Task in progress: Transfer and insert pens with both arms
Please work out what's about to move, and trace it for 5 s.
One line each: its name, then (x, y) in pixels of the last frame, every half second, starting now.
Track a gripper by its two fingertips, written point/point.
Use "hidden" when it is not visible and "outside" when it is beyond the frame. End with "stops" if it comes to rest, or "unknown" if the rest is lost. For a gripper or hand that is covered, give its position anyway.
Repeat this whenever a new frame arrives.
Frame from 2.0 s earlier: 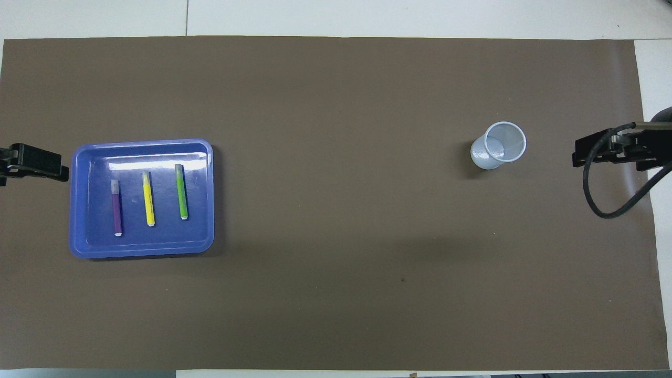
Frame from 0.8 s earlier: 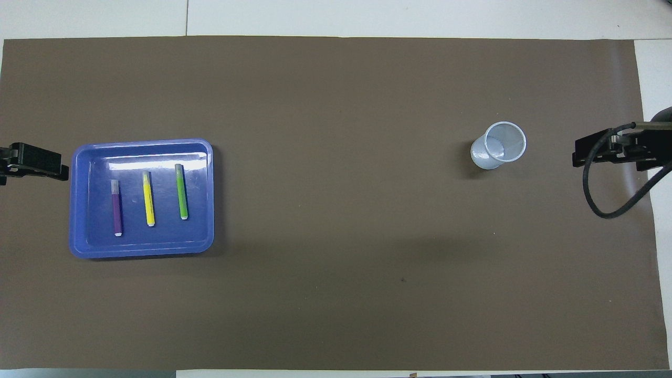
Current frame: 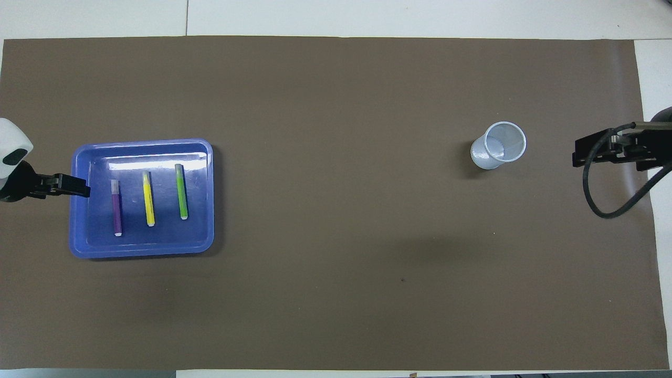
purple pen: (117, 208) (117, 208) (117, 208) (117, 208) (114, 208) (109, 208) (98, 197) (159, 156) (243, 154) (312, 178) (355, 195)
robot's left gripper: (88, 193)/(46, 194) (117, 195)/(80, 196) (125, 196)/(93, 197) (124, 196)/(103, 196) (117, 196)/(111, 196) (115, 194)/(109, 194) (106, 165)/(99, 167) (156, 138)/(151, 145) (234, 147)/(232, 157) (315, 184)/(316, 193) (351, 199)/(353, 208)
robot's right gripper: (636, 164)/(577, 160) (636, 164)/(577, 160) (636, 164)/(577, 160) (636, 164)/(577, 160) (636, 164)/(577, 160) (636, 164)/(577, 160) (636, 164)/(577, 160) (641, 165)/(582, 160) (598, 165)/(543, 162) (511, 163)/(463, 149) (445, 176)/(398, 162)

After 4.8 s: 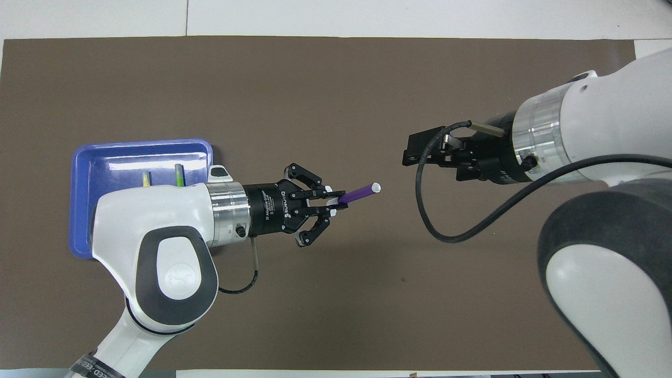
purple pen: (354, 195) (358, 193) (357, 191) (357, 188) (359, 186) (370, 181) (414, 166) (490, 141) (521, 127) (515, 128) (508, 147)
robot's left gripper: (343, 195)/(345, 204) (349, 193)/(352, 202) (349, 191)/(352, 199) (349, 189)/(352, 197) (350, 189)/(353, 198) (351, 187)/(355, 198) (342, 174)/(361, 221) (317, 162)/(337, 206) (282, 154)/(300, 197) (237, 149)/(242, 194) (196, 163)/(179, 201)
robot's right gripper: (459, 173)/(411, 159) (421, 184)/(375, 174) (409, 188)/(370, 182) (400, 180)/(368, 175) (381, 180)/(372, 179) (382, 178)/(373, 177) (422, 160)/(413, 160) (516, 134)/(507, 135) (538, 122)/(530, 125) (525, 128)/(517, 131) (523, 143)/(516, 145)

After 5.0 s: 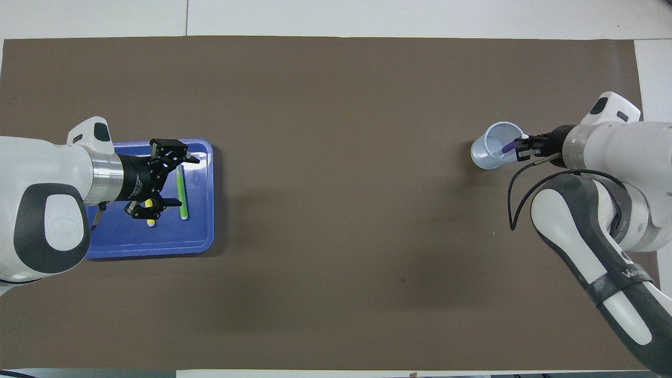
yellow pen: (148, 198) (148, 198) (148, 198) (148, 198) (149, 198) (147, 198) (154, 190) (172, 174) (240, 170) (328, 182) (368, 193)
robot's left gripper: (191, 164)/(172, 201) (171, 174)/(136, 196) (156, 181)/(119, 188) (168, 192)/(135, 194) (161, 195)/(141, 196) (152, 195)/(146, 196) (144, 185)/(137, 186) (167, 162)/(161, 168) (239, 165)/(236, 174) (328, 178)/(328, 187) (372, 196)/(375, 204)
robot's right gripper: (523, 143)/(516, 145) (539, 136)/(507, 146) (558, 127)/(517, 133) (591, 130)/(539, 130) (605, 138)/(548, 137) (619, 140)/(560, 138) (622, 152)/(562, 151) (620, 153)/(560, 152) (619, 153)/(559, 152) (588, 147)/(531, 145) (513, 150)/(461, 134)

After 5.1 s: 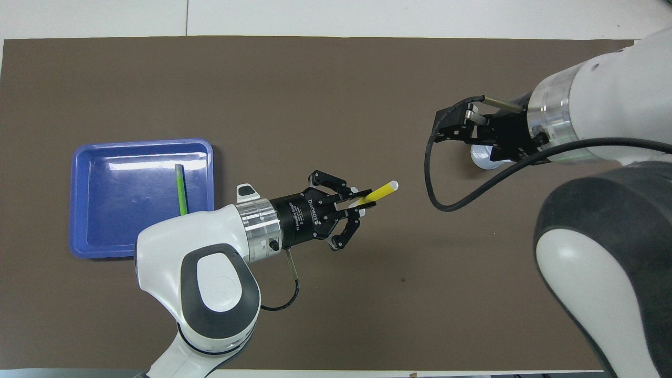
yellow pen: (375, 195) (377, 196) (377, 193) (373, 193) (375, 194) (386, 187) (439, 157) (494, 138) (516, 133) (505, 145) (498, 157)
robot's left gripper: (370, 194)/(373, 202) (372, 195)/(375, 203) (371, 192)/(375, 200) (369, 190)/(373, 198) (372, 192)/(375, 200) (359, 178)/(374, 208) (338, 165)/(361, 208) (311, 161)/(329, 204) (272, 154)/(278, 198) (239, 161)/(223, 200) (210, 173)/(178, 198)
robot's right gripper: (493, 153)/(442, 136) (439, 161)/(391, 146) (424, 182)/(377, 170) (410, 188)/(380, 182) (394, 186)/(384, 184) (400, 181)/(391, 179) (459, 147)/(450, 146) (513, 127)/(504, 129) (531, 124)/(522, 126) (516, 136)/(508, 138) (507, 149)/(499, 151)

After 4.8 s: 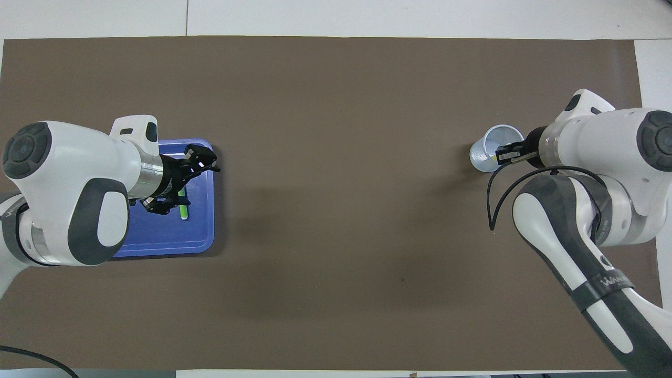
green pen: (182, 192) (182, 192) (182, 192) (182, 192) (176, 193) (174, 189) (181, 176) (239, 157) (317, 143) (383, 167) (393, 186)
robot's left gripper: (217, 170)/(190, 201) (182, 179)/(144, 187) (194, 184)/(160, 186) (193, 185)/(167, 185) (183, 184)/(177, 184) (176, 180)/(169, 180) (178, 163)/(172, 167) (235, 156)/(232, 164) (315, 138)/(316, 147) (377, 171)/(379, 180) (385, 187)/(388, 196)
robot's right gripper: (508, 151)/(500, 153) (512, 149)/(495, 154) (544, 134)/(503, 146) (587, 131)/(537, 136) (608, 154)/(552, 156) (611, 152)/(554, 155) (611, 151)/(554, 153) (597, 151)/(540, 155) (572, 156)/(517, 150) (478, 156)/(431, 137) (442, 168)/(397, 152)

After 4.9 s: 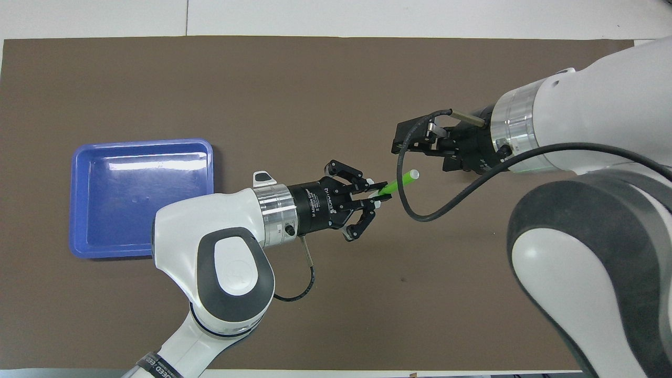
green pen: (394, 186) (392, 187) (391, 186) (391, 186) (440, 164) (487, 145) (520, 138) (512, 145) (501, 145) stops
robot's left gripper: (386, 187)/(389, 195) (383, 187)/(386, 195) (382, 186)/(385, 194) (382, 185)/(385, 194) (373, 172)/(387, 206) (332, 148)/(344, 195) (251, 154)/(239, 197) (180, 157)/(143, 183) (126, 159)/(73, 166) (104, 180)/(44, 178) (103, 174)/(44, 173)
robot's right gripper: (445, 164)/(399, 148) (431, 172)/(399, 162) (423, 179)/(395, 170) (411, 174)/(403, 172) (437, 160)/(428, 159) (507, 135)/(498, 136) (537, 128)/(528, 131) (537, 132)/(521, 137) (572, 116)/(525, 127) (616, 124)/(562, 128) (645, 145)/(587, 145)

